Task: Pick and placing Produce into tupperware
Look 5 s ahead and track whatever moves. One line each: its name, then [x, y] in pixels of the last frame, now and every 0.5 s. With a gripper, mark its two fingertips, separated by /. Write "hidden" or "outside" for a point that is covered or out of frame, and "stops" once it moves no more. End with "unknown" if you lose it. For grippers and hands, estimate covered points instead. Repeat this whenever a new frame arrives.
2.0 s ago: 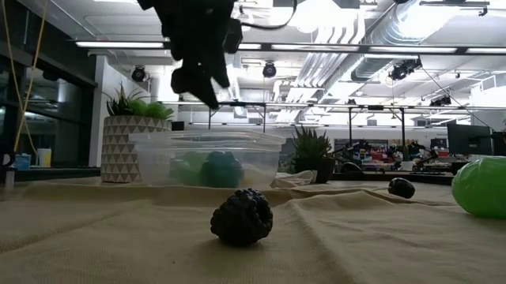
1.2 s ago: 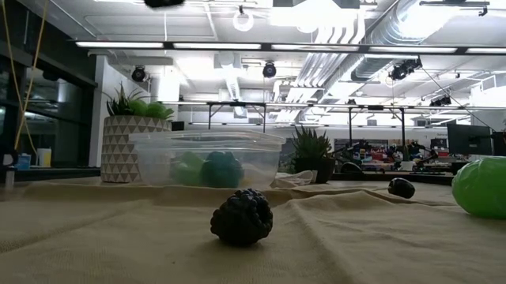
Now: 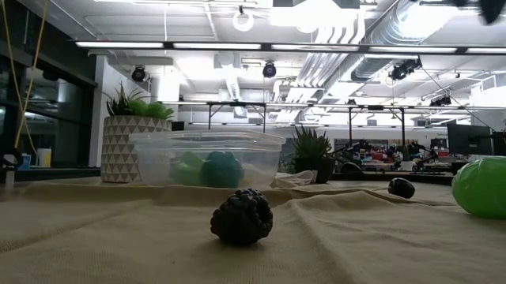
green toy grape: [489, 188] [489, 188] [489, 188] [489, 188] [487, 187] [485, 186] [483, 186] [482, 186] [483, 186] [476, 182] [427, 138]
robot's right gripper: [466, 7]/[496, 21] [473, 11]/outside [468, 81]/outside [452, 131]/outside [440, 168]/outside [446, 200]/outside [444, 199]/outside [441, 199]/outside [449, 198]/outside [445, 197]/outside [399, 150]/[474, 158]

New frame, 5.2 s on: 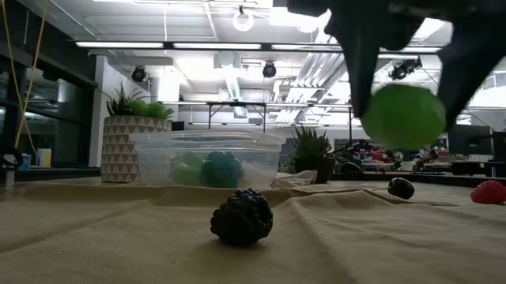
green toy grape: [403, 117] [315, 98] [228, 80] [209, 85] [202, 81] [226, 66] [232, 63] [232, 73] [232, 82] [232, 98] [232, 119]
robot's right gripper: [368, 122]/[438, 135] [289, 81]/[349, 107] [206, 72]/[247, 101] [190, 78]/[224, 104] [186, 74]/[215, 99] [214, 57]/[233, 81] [226, 53]/[235, 76] [234, 44]/[240, 63] [235, 65]/[242, 80] [227, 109]/[235, 121] [226, 131]/[235, 142]

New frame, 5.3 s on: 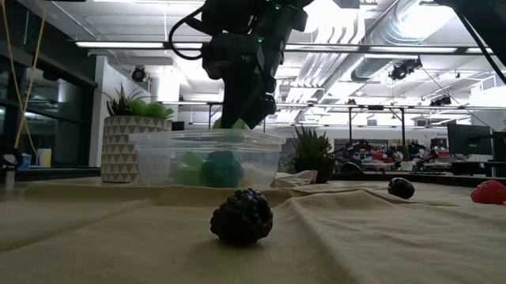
green toy grape: [232, 131] [238, 147] [247, 166] stops
robot's right gripper: [226, 131]/[236, 142] [222, 125]/[234, 138] [227, 76]/[244, 90] [282, 44]/[296, 58] [357, 75]/[369, 91] [432, 101]/[451, 118] [483, 113]/[468, 127] outside/[468, 135] outside/[465, 169] outside/[479, 182] outside/[475, 189]

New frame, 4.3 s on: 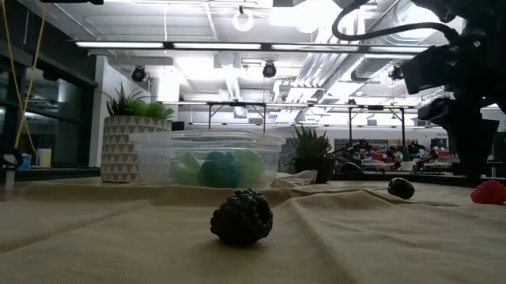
red toy raspberry: [489, 192] [489, 192] [489, 192] [489, 192] [489, 192] [486, 191] [465, 164] [390, 88] [320, 37] [278, 11] [256, 26]
robot's right gripper: outside/[477, 181] outside/[473, 182] outside/[476, 195] outside/[476, 198] [504, 203]/[473, 198] [500, 202]/[481, 199] [481, 178]/[468, 179] [399, 93]/[392, 99] [314, 31]/[314, 38] [267, 3]/[270, 13] [251, 11]/[253, 23]

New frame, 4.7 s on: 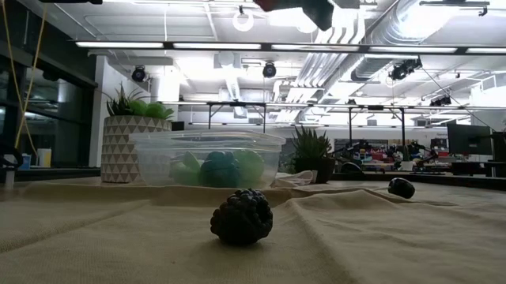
red toy raspberry: [266, 2] [250, 42] [235, 81] [231, 110] [233, 133] [235, 145] [235, 146] hidden hidden hidden hidden
robot's right gripper: outside/[262, 7] [242, 31]/[245, 42] [233, 84]/[237, 92] [227, 108]/[232, 112] [229, 136]/[234, 139] [227, 140]/[232, 142] [226, 139]/[233, 143] [217, 129]/[226, 134] [233, 70]/[240, 78] [273, 25]/[279, 33] [318, 42]/[325, 56]

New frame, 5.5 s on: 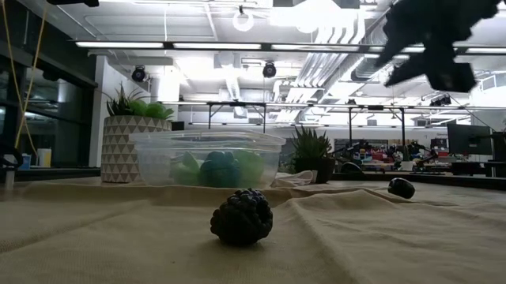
robot's right gripper: [374, 66]/[383, 83] [416, 113]/[432, 122] [401, 136]/[413, 141] [423, 142]/[413, 146] [406, 148]/[391, 151] [404, 153]/[384, 158] [408, 181]/[386, 181] [406, 190]/[385, 188] [410, 197]/[391, 194] [406, 196]/[395, 195] [399, 163]/[391, 166]

